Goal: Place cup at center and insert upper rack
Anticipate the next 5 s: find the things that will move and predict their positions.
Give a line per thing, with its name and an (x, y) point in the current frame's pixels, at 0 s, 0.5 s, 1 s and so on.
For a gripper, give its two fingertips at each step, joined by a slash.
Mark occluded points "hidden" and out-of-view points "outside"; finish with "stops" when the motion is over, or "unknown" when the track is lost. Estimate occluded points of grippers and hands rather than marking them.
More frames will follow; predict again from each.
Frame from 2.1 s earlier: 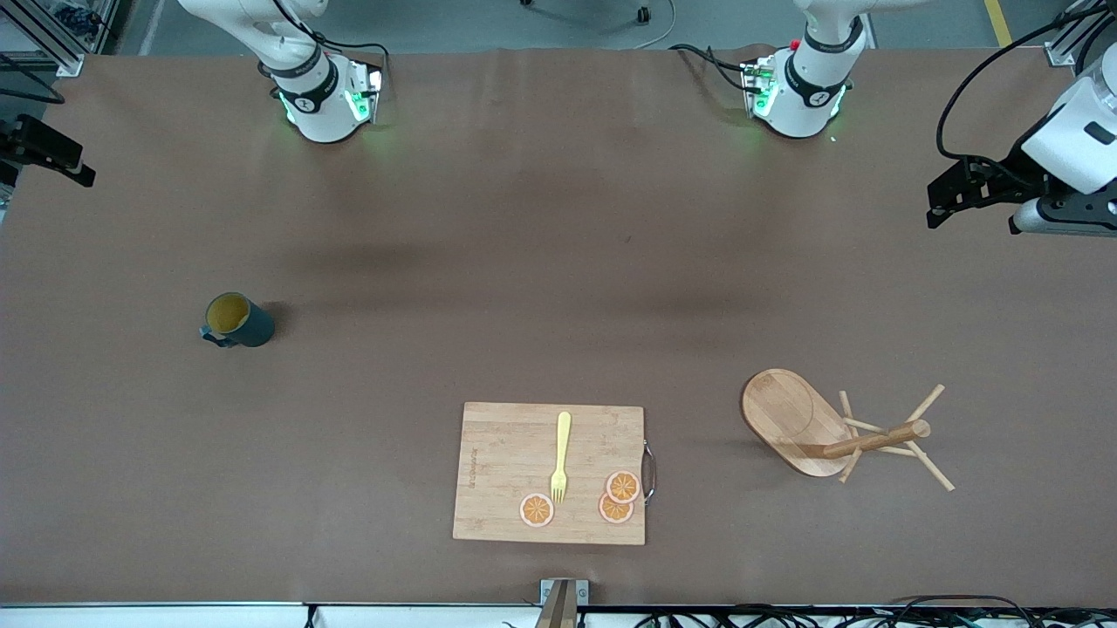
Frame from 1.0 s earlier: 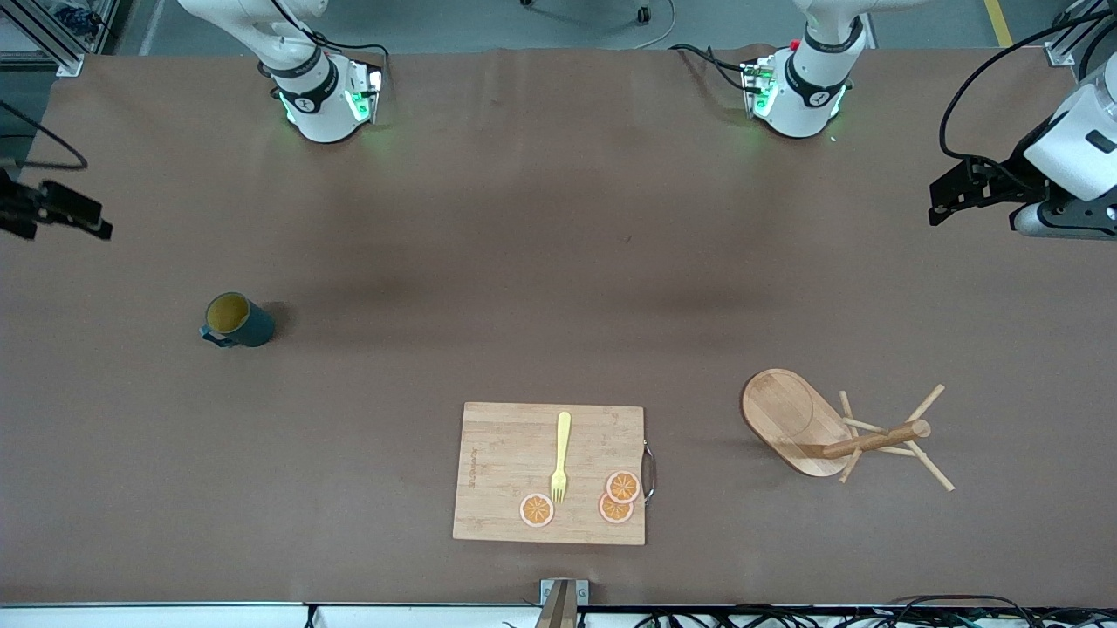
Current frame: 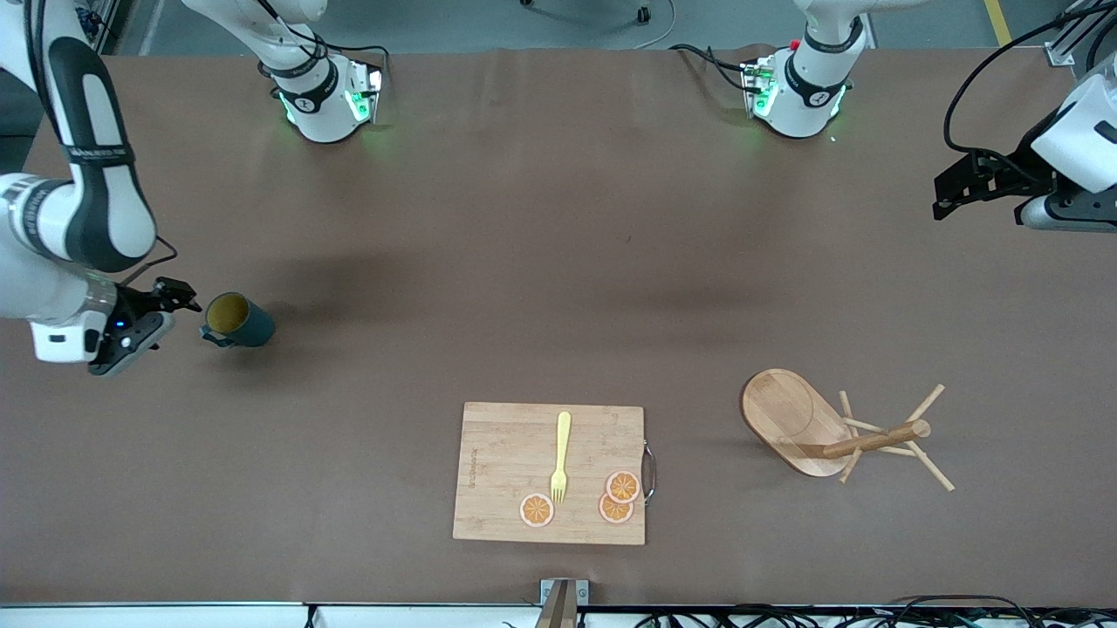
dark teal cup: (239, 321) (239, 321) (239, 321) (249, 318) (275, 312) (378, 297) (511, 267) (536, 274) (561, 282) (576, 286) (576, 286)
robot's left gripper: (938, 214)/(1013, 218) (937, 215)/(1011, 219) (937, 215)/(1012, 219) (937, 215)/(1011, 219) (937, 215)/(1011, 219) (937, 215)/(1011, 219) (935, 216)/(1009, 220) (928, 227)/(1002, 230) (907, 239)/(977, 239) (865, 256)/(933, 254) (851, 267)/(918, 263)
robot's right gripper: (155, 343)/(195, 308) (190, 348)/(224, 314) (208, 353)/(232, 325) (228, 339)/(229, 337) (253, 324)/(254, 323) (342, 304)/(345, 303) (487, 266)/(489, 265) (584, 255)/(586, 255) (560, 282)/(563, 283) (559, 279)/(564, 279) (537, 274)/(576, 279)

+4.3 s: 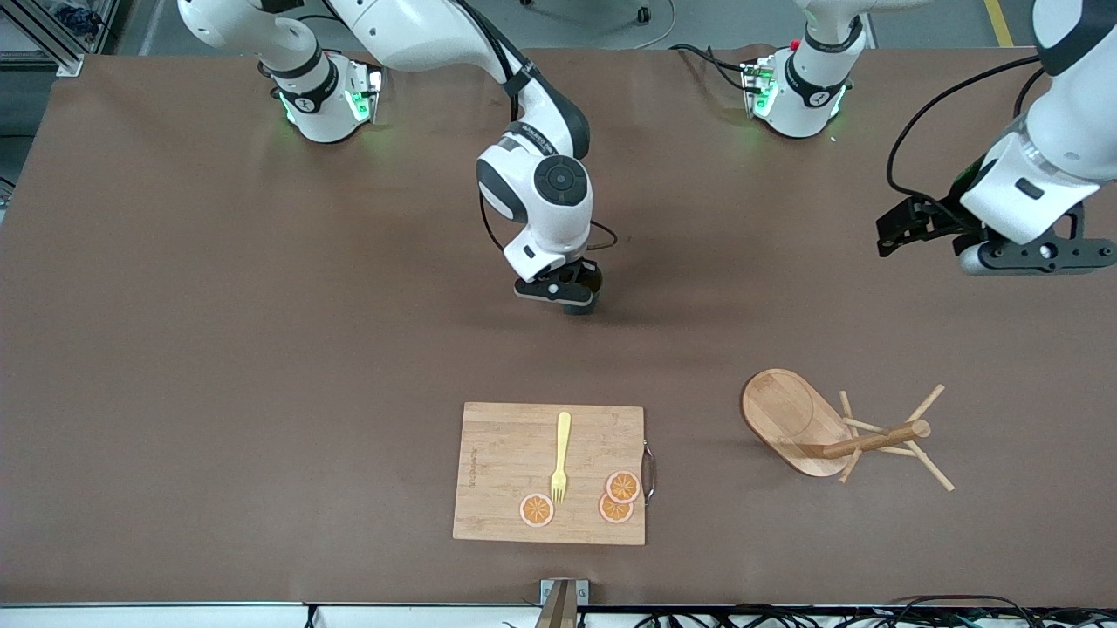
robot's left gripper: (883, 251)/(952, 250) (855, 262)/(923, 260) (835, 272)/(901, 268) (788, 286)/(850, 278) (716, 295)/(776, 277) (626, 292)/(677, 266) (560, 275)/(601, 245) (543, 262)/(578, 235) (549, 271)/(580, 246) (557, 280)/(579, 261) (564, 277)/(572, 271)
robot's right gripper: (560, 280)/(562, 280) (548, 278)/(574, 281) (496, 260)/(549, 267) (323, 282)/(384, 279) (133, 296)/(198, 295) (75, 294)/(144, 295) (63, 292)/(131, 294) (68, 297)/(135, 298) (83, 292)/(147, 293) (55, 271)/(123, 272) (26, 211)/(99, 213)

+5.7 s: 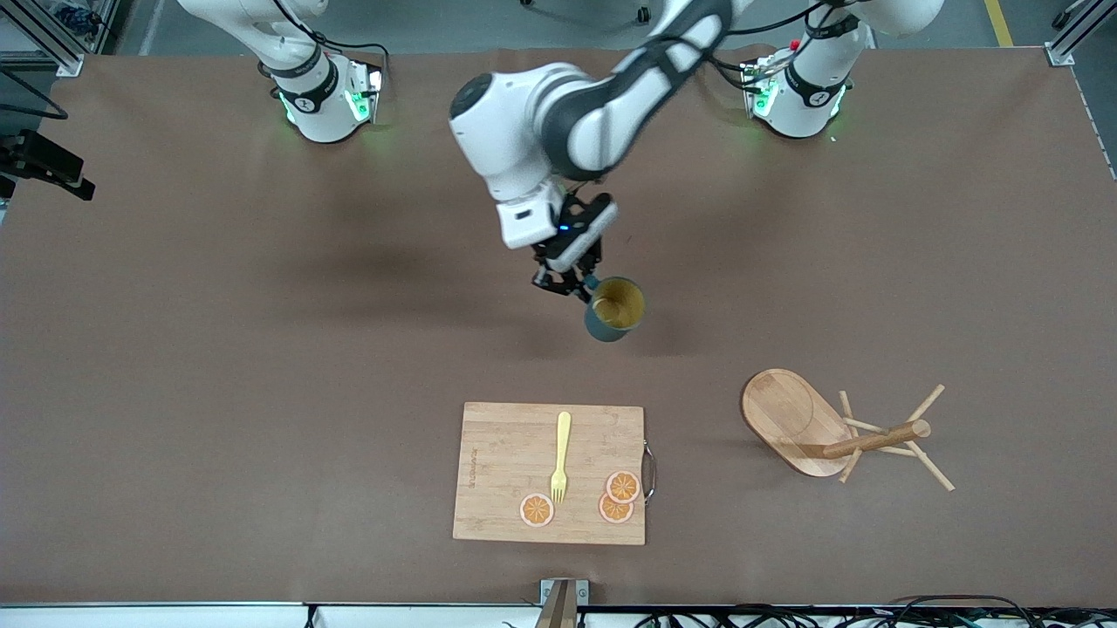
dark teal cup: (613, 309) (716, 342) (787, 374) (799, 399) (811, 422) (836, 438) (843, 439) stops
robot's left gripper: (585, 298)/(593, 289) (687, 322)/(696, 312) (770, 353)/(776, 342) (798, 384)/(800, 372) (815, 409)/(814, 397) (848, 426)/(845, 413) (853, 431)/(850, 418) (867, 430)/(861, 414) (875, 444)/(860, 395) (892, 388)/(898, 338) (887, 299)/(941, 272)

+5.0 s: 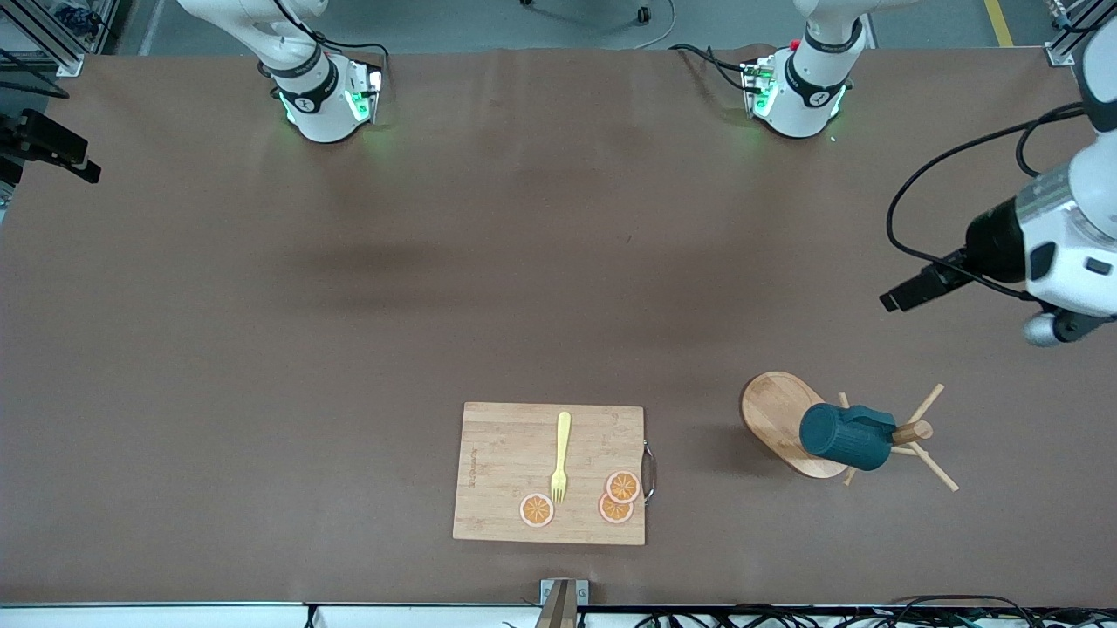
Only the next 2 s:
robot's left gripper: (888, 302)/(940, 273) (889, 255)/(957, 240) (902, 237)/(972, 226) (900, 210)/(970, 205) (931, 209)/(1002, 206)

